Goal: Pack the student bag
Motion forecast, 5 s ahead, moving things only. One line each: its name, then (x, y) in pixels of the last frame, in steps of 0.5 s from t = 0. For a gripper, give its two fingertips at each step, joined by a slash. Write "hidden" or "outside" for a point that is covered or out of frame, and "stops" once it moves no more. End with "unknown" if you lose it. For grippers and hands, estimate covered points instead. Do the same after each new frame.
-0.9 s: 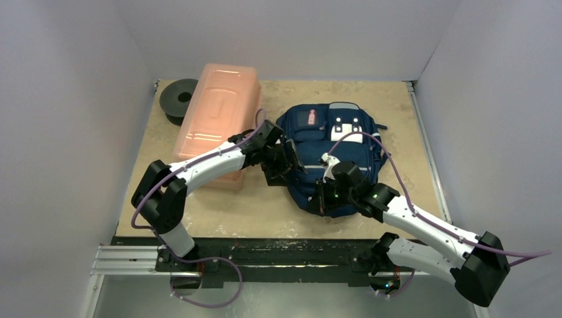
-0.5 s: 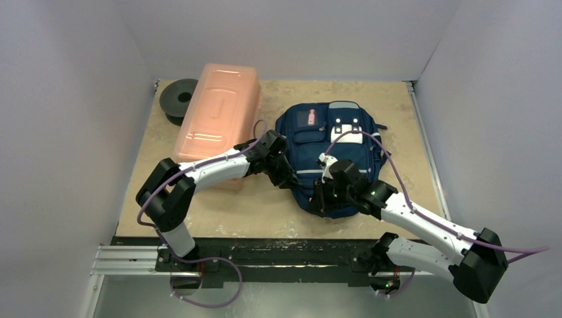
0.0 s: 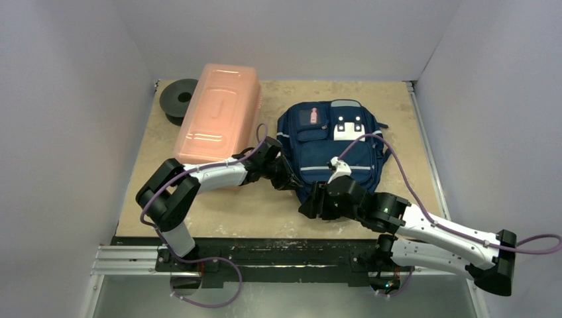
navy blue backpack: (332, 156) (332, 156) (332, 156) (332, 156) (332, 156) (333, 152) (328, 150) (324, 149) (324, 147) (323, 144) (320, 141)
robot's left gripper: (302, 187)/(302, 187) (300, 188)/(300, 188) (298, 187)/(298, 187) (298, 187)/(298, 187) (298, 188)/(298, 188) (296, 172)/(296, 172) (279, 148)/(279, 148) (277, 145)/(288, 153) (308, 175)/(311, 188) (306, 174)/(306, 174) (292, 160)/(292, 160)
robot's right gripper: (300, 209)/(313, 208) (298, 202)/(314, 208) (299, 206)/(312, 211) (303, 196)/(313, 200) (311, 199)/(312, 199) (315, 194)/(315, 194) (331, 199)/(331, 199) (324, 191)/(324, 191) (321, 188)/(321, 188) (321, 177)/(321, 177) (347, 172)/(347, 172)

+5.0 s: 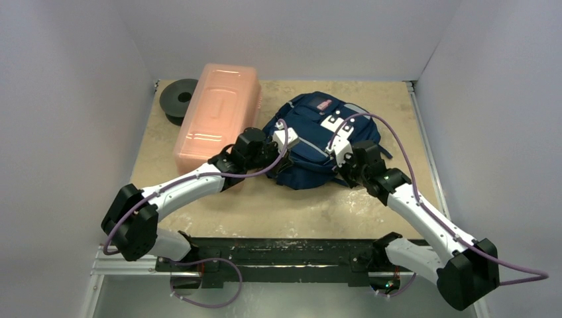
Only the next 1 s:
robot's left gripper: (292, 161)/(292, 161) (292, 160)/(295, 163) (286, 120)/(302, 139)
robot's right gripper: (343, 173)/(343, 173) (351, 170)/(367, 163) (362, 125)/(391, 127)

